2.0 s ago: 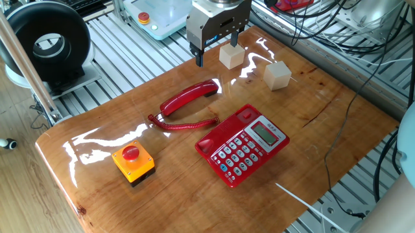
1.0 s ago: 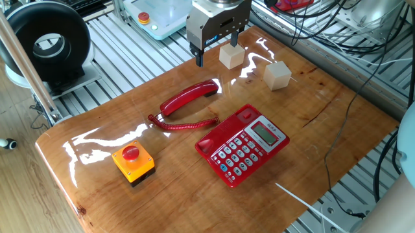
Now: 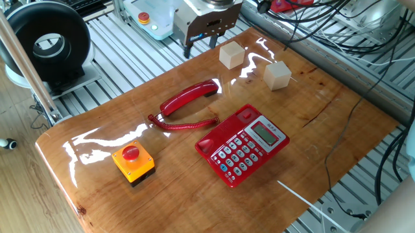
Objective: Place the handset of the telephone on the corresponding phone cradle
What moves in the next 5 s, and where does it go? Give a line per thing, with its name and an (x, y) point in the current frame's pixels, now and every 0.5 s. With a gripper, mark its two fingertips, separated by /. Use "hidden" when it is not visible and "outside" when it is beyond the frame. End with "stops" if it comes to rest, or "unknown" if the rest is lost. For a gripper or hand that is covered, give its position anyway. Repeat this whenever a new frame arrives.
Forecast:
gripper: (191, 54)/(209, 48) (196, 57)/(213, 49) (200, 59)/(217, 50) (204, 59)/(220, 50) (209, 58)/(226, 48) (209, 59)/(225, 50) (206, 58)/(223, 49) (204, 58)/(220, 49) (191, 50)/(207, 41) (183, 50)/(197, 40) (177, 63)/(190, 53)

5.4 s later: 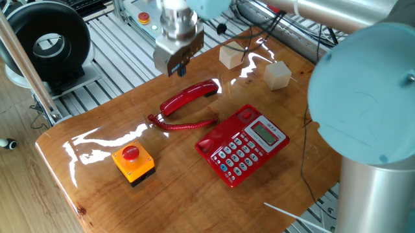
gripper: (176, 78)/(189, 67) (174, 85)/(186, 74) (169, 84)/(175, 71) (176, 94)/(176, 80) (179, 100)/(174, 84) (182, 91)/(171, 71) (181, 89)/(171, 73) (183, 88)/(173, 73) (180, 87)/(168, 72) (181, 91)/(174, 78) (192, 90)/(185, 77)

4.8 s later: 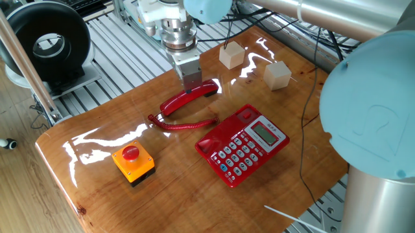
gripper: (188, 91)/(182, 78) (193, 88)/(185, 76) (187, 87)/(178, 75) (178, 88)/(170, 76) (182, 95)/(169, 79) (190, 104)/(175, 86) (195, 103)/(182, 90) stops

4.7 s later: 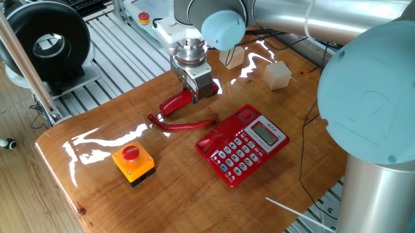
red telephone handset: (189, 97) (188, 97) (187, 93) (189, 87) (194, 84) (197, 85) (197, 86) (196, 87) (196, 88) (197, 87) (201, 88)
gripper: (193, 101)/(184, 89) (193, 100)/(184, 88) (191, 97)/(182, 85) (194, 90)/(185, 77) (200, 87)/(190, 75) (201, 88)/(192, 76) (201, 90)/(192, 77) (201, 92)/(191, 80) (200, 91)/(191, 79) (201, 90)/(192, 78) (206, 90)/(196, 79)

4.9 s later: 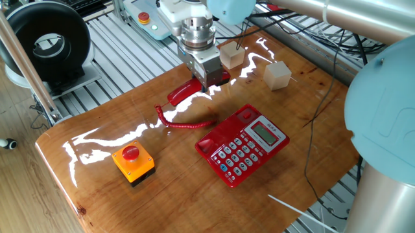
red telephone handset: (198, 87) (213, 93) (227, 100) (229, 109) (229, 114) (222, 113) (220, 118) (223, 121) (227, 122) (228, 124) (228, 126)
gripper: (204, 90)/(194, 78) (214, 92)/(203, 80) (231, 103)/(219, 90) (238, 113)/(226, 100) (234, 119)/(223, 104) (229, 116)/(217, 101) (227, 119)/(213, 105) (231, 122)/(215, 110) (235, 124)/(221, 111) (238, 125)/(223, 113) (238, 127)/(224, 115)

